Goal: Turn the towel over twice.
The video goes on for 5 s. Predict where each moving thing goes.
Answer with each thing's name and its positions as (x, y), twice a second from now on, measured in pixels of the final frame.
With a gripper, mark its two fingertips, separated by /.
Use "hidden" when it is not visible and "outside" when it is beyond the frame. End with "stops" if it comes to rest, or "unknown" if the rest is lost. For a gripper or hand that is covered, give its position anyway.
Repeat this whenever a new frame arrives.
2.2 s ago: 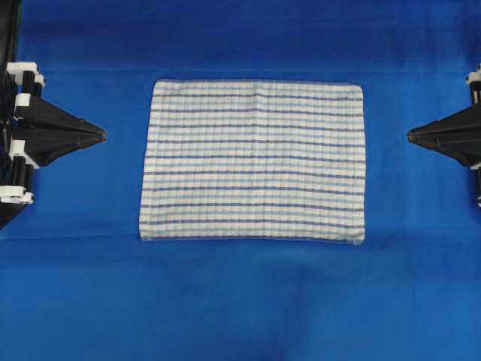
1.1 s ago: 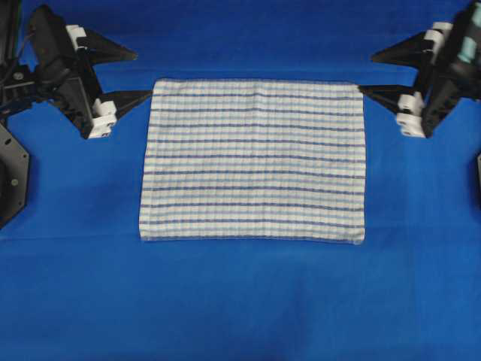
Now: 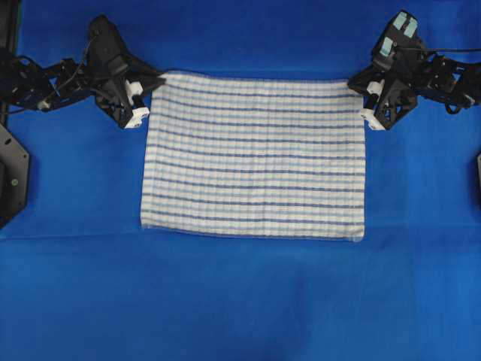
blue-striped white towel: (255, 156) (255, 137) (256, 83) (258, 36) (261, 25) (260, 65) (258, 105) (257, 142) (259, 160) (259, 164) (259, 164)
robot's left gripper: (152, 75)/(156, 81) (155, 65)/(157, 68) outside outside outside (143, 57)/(145, 63) (143, 153)/(144, 158) (150, 204)/(150, 209) (153, 216)/(152, 221) (159, 203)/(154, 245) (167, 158)/(166, 206)
robot's right gripper: (350, 90)/(357, 78) (347, 72)/(355, 60) outside outside outside (381, 53)/(388, 35) (371, 150)/(374, 135) (365, 209)/(366, 193) (362, 233)/(363, 218) (360, 249)/(362, 205) (353, 195)/(358, 151)

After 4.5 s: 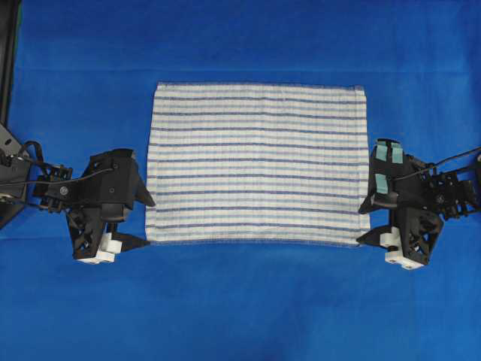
blue-striped white towel: (259, 164) (259, 164) (259, 164) (259, 164) (259, 164) (258, 163) (255, 142) (253, 87) (253, 40) (254, 25) (258, 71)
robot's left gripper: (159, 203)/(154, 245) (167, 157)/(166, 205) (164, 100)/(173, 146) (156, 65)/(170, 108) (157, 67)/(172, 105) (162, 89)/(164, 95) (158, 66)/(160, 70) (158, 8)/(160, 11) outside outside (155, 63)/(156, 68)
robot's right gripper: (360, 249)/(362, 205) (353, 195)/(358, 151) (356, 134)/(370, 93) (356, 104)/(377, 69) (349, 105)/(370, 74) (351, 98)/(359, 86) (350, 89)/(358, 77) (351, 15)/(361, 2) outside outside (370, 62)/(380, 44)

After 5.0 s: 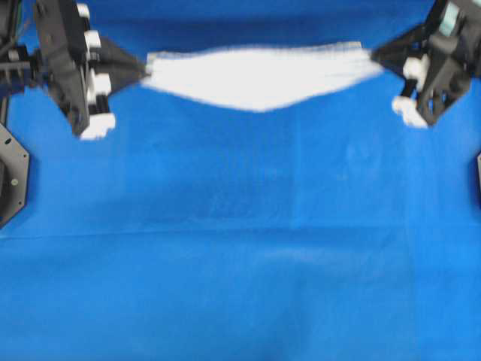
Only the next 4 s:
blue-striped white towel: (259, 76) (256, 107) (254, 139) (254, 151) (253, 159) stops
robot's left gripper: (155, 70)/(156, 75) (152, 167)/(152, 172) (159, 209)/(158, 214) (156, 218)/(155, 223) (168, 200)/(160, 248) (169, 176)/(162, 229) (136, 124)/(133, 181) (74, 99)/(74, 157) (68, 112)/(68, 165)
robot's right gripper: (371, 69)/(380, 51) (368, 161)/(374, 145) (355, 213)/(359, 197) (354, 225)/(357, 208) (352, 229)/(363, 188) (356, 204)/(366, 158) (398, 159)/(410, 105) (440, 138)/(453, 86) (435, 157)/(444, 112)

